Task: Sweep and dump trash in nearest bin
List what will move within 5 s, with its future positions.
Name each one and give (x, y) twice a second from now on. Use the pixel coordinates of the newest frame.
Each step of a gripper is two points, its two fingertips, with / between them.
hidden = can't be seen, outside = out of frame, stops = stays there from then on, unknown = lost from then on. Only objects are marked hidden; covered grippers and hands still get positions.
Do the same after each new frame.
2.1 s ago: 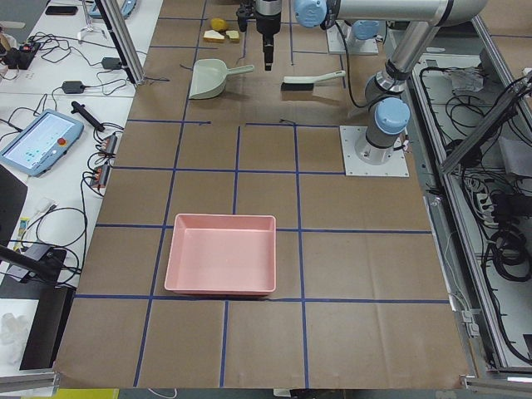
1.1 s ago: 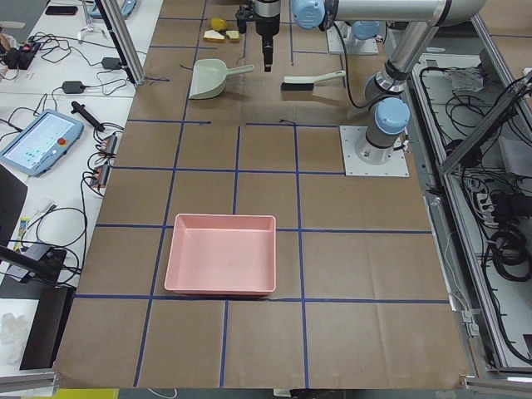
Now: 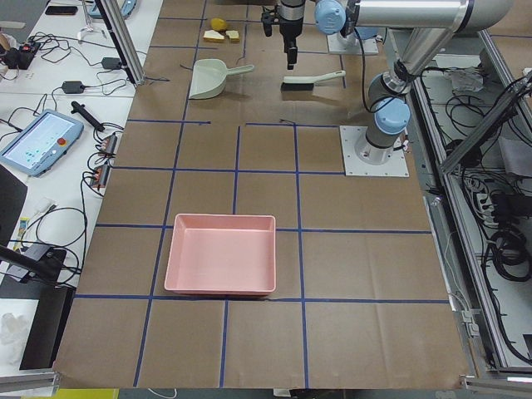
robot's left gripper: (290, 70)/(286, 54) (302, 76)/(300, 61) (308, 75)/(308, 61) (311, 78)/(310, 64) (310, 81)/(311, 67) (310, 83)/(310, 70) (319, 83)/(316, 70) (324, 84)/(321, 71) (328, 85)/(325, 73) stops

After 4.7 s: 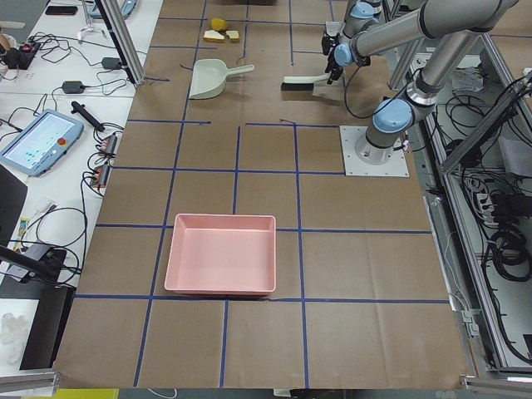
pale hand brush with black bristles: (308, 81) (308, 81) (308, 80) (306, 78) (298, 70) (288, 64) (276, 66) (261, 74) (246, 82) (240, 88) (242, 92)
robot's left gripper: (328, 85)/(326, 74) (330, 82)/(328, 75) (330, 82)/(329, 75) (330, 79)/(329, 75) (325, 72)/(324, 68) (313, 67)/(313, 63) (302, 67)/(302, 63) (287, 75)/(287, 71) (270, 80)/(271, 75) (266, 87)/(267, 82) (267, 90)/(267, 85)
robot's right gripper: outside outside outside outside outside outside outside outside outside (244, 8)/outside (242, 22)/(242, 10)

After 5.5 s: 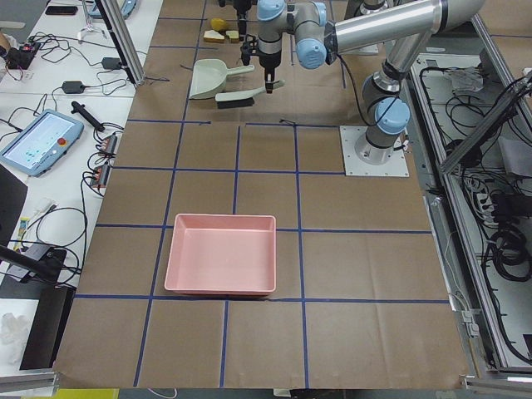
pale hand brush with black bristles: (244, 96) (247, 97) (251, 99) stops
pale green dustpan: (214, 77) (214, 77) (214, 77) (214, 77) (214, 77) (213, 77) (212, 75) (211, 73) (211, 66) (214, 48) (216, 30)
robot's right gripper: (242, 43)/(241, 30) (241, 58)/(240, 45) (243, 69)/(242, 56) (242, 76)/(242, 63) (241, 81)/(241, 68) (240, 81)/(241, 68) (240, 80)/(240, 71) (239, 77)/(239, 73) (238, 67)/(238, 62) (239, 52)/(239, 47) (242, 29)/(241, 25)

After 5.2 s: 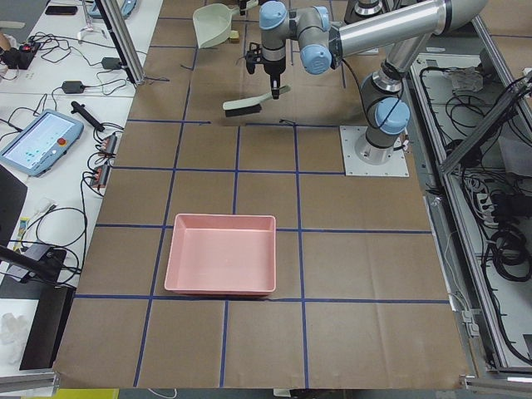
pale hand brush with black bristles: (251, 102) (249, 93) (247, 85) (240, 68) (232, 50) (228, 43) (226, 37) (229, 37) (233, 37) (236, 32) (237, 24)
pale green dustpan: (217, 22) (225, 13) (234, 3) (232, 0) (226, 0) (224, 3) (222, 5) (223, 7) (223, 10) stops
robot's left gripper: (276, 99)/(276, 94) (276, 98)/(276, 93) (273, 88)/(274, 83) (265, 66)/(266, 62) (254, 52)/(255, 48) (247, 42)/(248, 38) (246, 38)/(246, 35) (250, 39)/(250, 35) (255, 38)/(254, 34) (257, 33)/(256, 30) (255, 25)/(254, 21)
robot's right gripper: (244, 17)/(243, 12) outside outside outside outside outside outside outside outside stops

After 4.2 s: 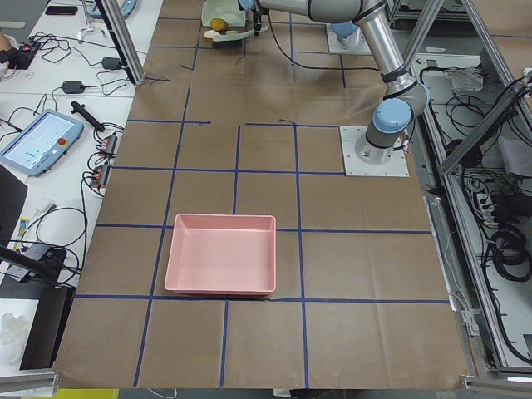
pale hand brush with black bristles: (235, 37) (236, 28) (237, 20) (240, 12) (245, 4) (244, 6) (241, 10) (236, 15) (225, 24) (227, 24) (231, 19)
round yellow food item: (219, 25) (217, 20) (216, 14) (216, 12) (218, 12) (219, 12) (219, 12) (219, 12) (219, 13) (220, 12) (221, 8)
pale bread wedge: (214, 36) (214, 31) (214, 26) (214, 23) (214, 24) (214, 24) (214, 24) (214, 24) (214, 24) (216, 22) (219, 19)
small yellow sponge: (232, 34) hidden hidden hidden (233, 12) (233, 13) (233, 14) (234, 15) (235, 17) (234, 16) (233, 12)
robot's left gripper: (256, 37)/(256, 34) (255, 28)/(255, 25) (256, 22)/(255, 19) (262, 14)/(262, 10) (268, 2)/outside (268, 2)/outside (268, 9)/(267, 5) (257, 16)/(256, 12) (247, 25)/(247, 21) (248, 29)/(248, 26) (253, 24)/(253, 20)

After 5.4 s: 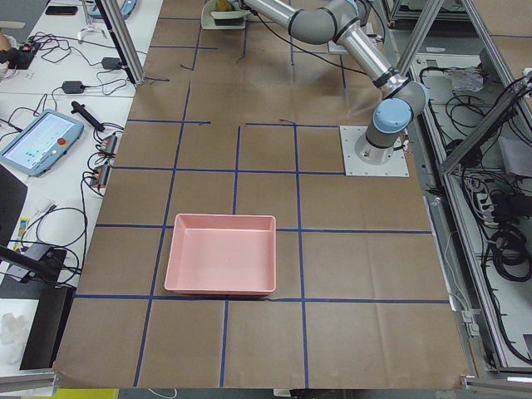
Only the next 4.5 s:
pale hand brush with black bristles: (234, 16) (234, 14) (237, 17) (245, 23) (255, 31) (264, 39) (274, 50) (284, 60) (293, 68) (302, 76)
pale green dustpan: (224, 12) (224, 12) (223, 13) (222, 14) (222, 14) (222, 14) (225, 8) (229, 3) hidden hidden
pale bread wedge: (221, 17) (220, 16) (218, 18) (217, 20) (217, 21) (218, 20) (222, 12) (226, 4) hidden hidden
robot's left gripper: (256, 16)/(256, 12) (257, 15)/(257, 11) (259, 18)/(259, 14) (262, 16)/(262, 12) (271, 25)/(271, 21) (290, 39)/(289, 35) (299, 54)/(298, 51) (308, 63)/(308, 59) (322, 70)/(321, 66) (327, 77)/(327, 73)

